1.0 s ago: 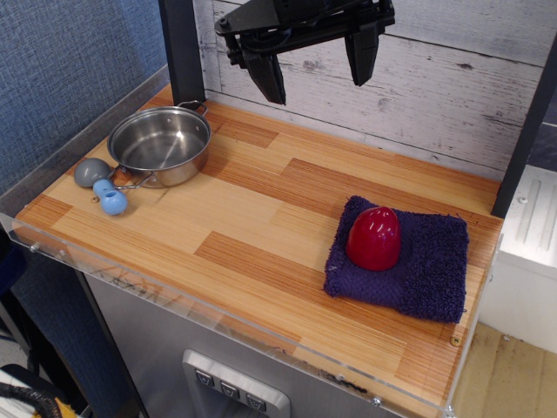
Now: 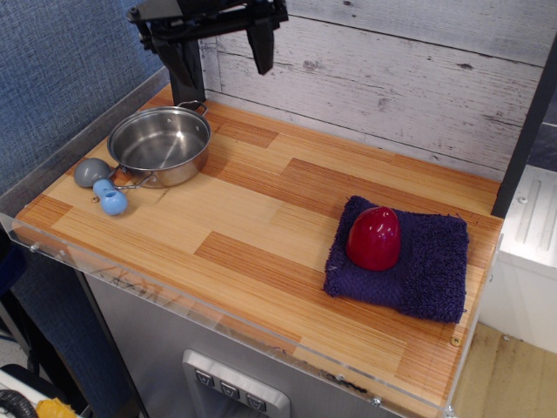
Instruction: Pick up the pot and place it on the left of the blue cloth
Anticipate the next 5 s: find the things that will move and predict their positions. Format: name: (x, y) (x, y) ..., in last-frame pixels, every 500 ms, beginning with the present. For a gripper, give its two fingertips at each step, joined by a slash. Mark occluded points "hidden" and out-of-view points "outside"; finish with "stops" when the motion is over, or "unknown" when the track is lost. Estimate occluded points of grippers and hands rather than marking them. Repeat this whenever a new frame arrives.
small steel pot: (160, 145) (160, 145) (160, 145) (160, 145) (158, 147) (152, 150) (144, 153) (141, 132) (168, 103) (273, 106) (307, 135)
black robot gripper: (191, 86)/(264, 73) (180, 104)/(246, 94) (168, 122)/(229, 115) (167, 139)/(224, 136) (178, 153)/(221, 153) (190, 159)/(209, 162) (184, 159)/(201, 163) (177, 123)/(193, 126) (206, 91)/(223, 95) (315, 94)/(334, 98) (351, 128)/(370, 132)

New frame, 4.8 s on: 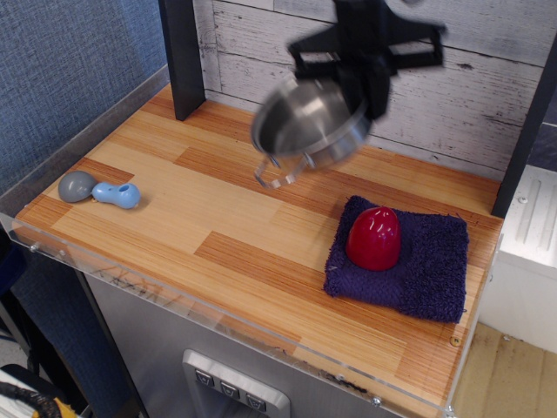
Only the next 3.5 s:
small steel pot: (312, 125) (299, 150) (289, 172) (283, 186) (272, 192) (264, 197) stops
black robot gripper: (356, 116)/(376, 119) (343, 147)/(360, 151) (330, 171)/(348, 175) (326, 187)/(342, 191) (316, 198)/(334, 199) (304, 206)/(331, 205) (286, 211)/(345, 205) (289, 192)/(352, 185)

